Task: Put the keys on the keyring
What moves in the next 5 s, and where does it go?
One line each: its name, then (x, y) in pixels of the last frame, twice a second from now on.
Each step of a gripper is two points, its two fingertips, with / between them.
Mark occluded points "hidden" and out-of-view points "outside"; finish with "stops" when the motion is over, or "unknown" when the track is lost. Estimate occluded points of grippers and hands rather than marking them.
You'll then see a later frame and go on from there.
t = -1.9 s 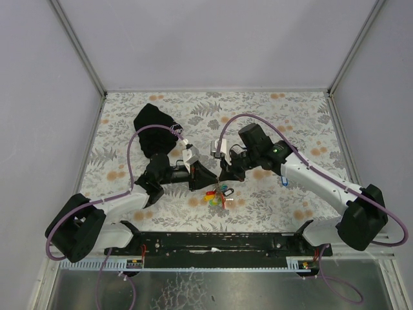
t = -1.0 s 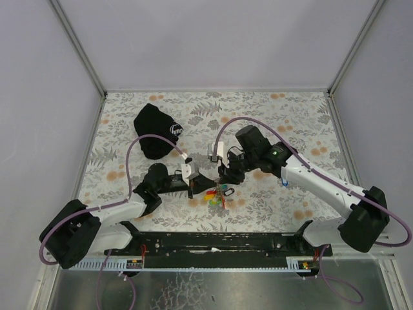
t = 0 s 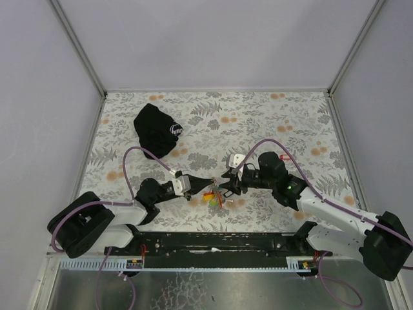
key with blue tag: hidden hidden (283, 180) (283, 180) (283, 180) (283, 180) (278, 177) (258, 170) (242, 172) (239, 177) (236, 178)
robot's right gripper: (219, 185)/(221, 176) (226, 178)/(231, 169) (265, 165)/(277, 163) (282, 168)/(292, 172) (286, 171)/(290, 174) (286, 173)/(289, 176) (282, 173)/(282, 173) (259, 165)/(259, 165) (243, 167)/(243, 167) (241, 175)/(241, 175) (238, 170)/(238, 170)

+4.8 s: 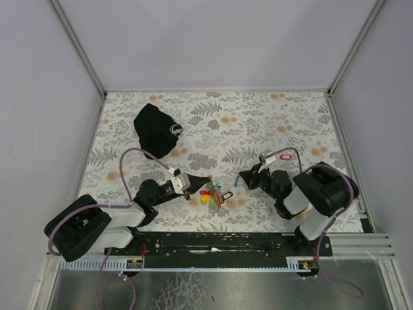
key with blue tag: (237, 180) (236, 175) (236, 175) (236, 175) (236, 175) (236, 175) (236, 176) (236, 176) (232, 177) (228, 178) (222, 186)
robot's left gripper: (211, 178)/(211, 178) (211, 178)/(211, 178) (211, 178)/(211, 178) (211, 178)/(211, 178) (211, 178)/(211, 178) (211, 178)/(211, 178) (211, 178)/(211, 178) (211, 178)/(211, 178) (211, 178)/(211, 178) (213, 184)/(213, 184) (215, 186)/(215, 186)
robot's right gripper: (240, 172)/(240, 172) (237, 168)/(237, 168) (234, 166)/(239, 164) (235, 161)/(242, 158) (235, 166)/(240, 164) (236, 170)/(239, 169) (236, 172)/(238, 171) (239, 171)/(239, 171) (232, 168)/(232, 168) (228, 174)/(228, 174) (224, 182)/(224, 182)

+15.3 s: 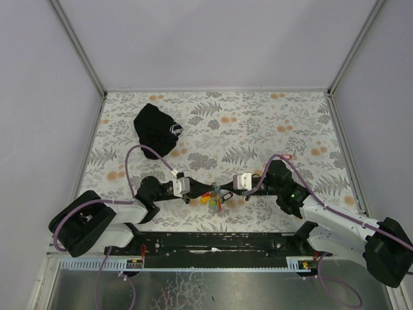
robot's right gripper: (220, 187)/(220, 187) (220, 187)/(220, 187) (219, 188)/(219, 188) (218, 189)/(218, 189) (219, 187)/(219, 187) (220, 185)/(220, 185) (220, 184)/(220, 181) (221, 186)/(221, 179) (219, 182)/(220, 177) (219, 181)/(219, 179) (216, 180)/(216, 180)

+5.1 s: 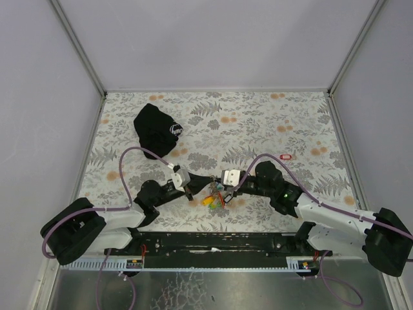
key with blue tag: (219, 185) (216, 188) (216, 188) (216, 189) (216, 188) (215, 187) (212, 185) (208, 181) (210, 180) (210, 182) (210, 185)
robot's left gripper: (213, 178)/(213, 178) (211, 173)/(213, 177) (211, 174)/(214, 180) (216, 178)/(217, 180) (217, 179)/(217, 179) (214, 176)/(214, 176) (213, 174)/(213, 174) (206, 164)/(209, 167) (211, 173)/(214, 181) (215, 175)/(216, 181) (216, 179)/(216, 179)

